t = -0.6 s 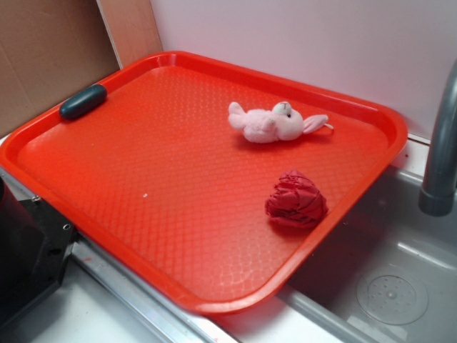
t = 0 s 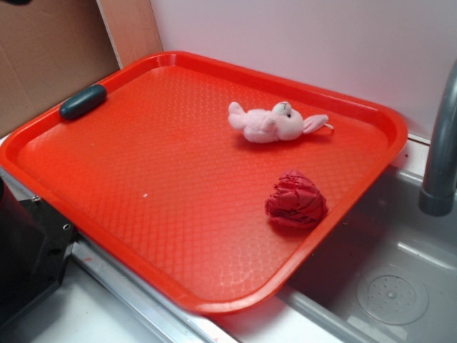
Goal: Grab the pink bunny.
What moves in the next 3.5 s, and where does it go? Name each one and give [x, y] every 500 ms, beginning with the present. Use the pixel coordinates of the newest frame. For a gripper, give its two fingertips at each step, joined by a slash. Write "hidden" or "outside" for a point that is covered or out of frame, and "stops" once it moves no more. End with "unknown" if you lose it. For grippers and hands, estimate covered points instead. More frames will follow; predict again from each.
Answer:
pink plush bunny: [275, 124] [275, 124] [275, 124] [275, 124] [280, 123] [285, 119] [242, 63] [159, 20]
robot's right gripper: [3, 3]/[38, 14] [65, 12]/[97, 29] [150, 34]/[176, 57] [229, 79]/[251, 102] [265, 119]/[283, 146] [278, 133]/[292, 154] [248, 89]/[262, 105] [160, 46]/[180, 52]

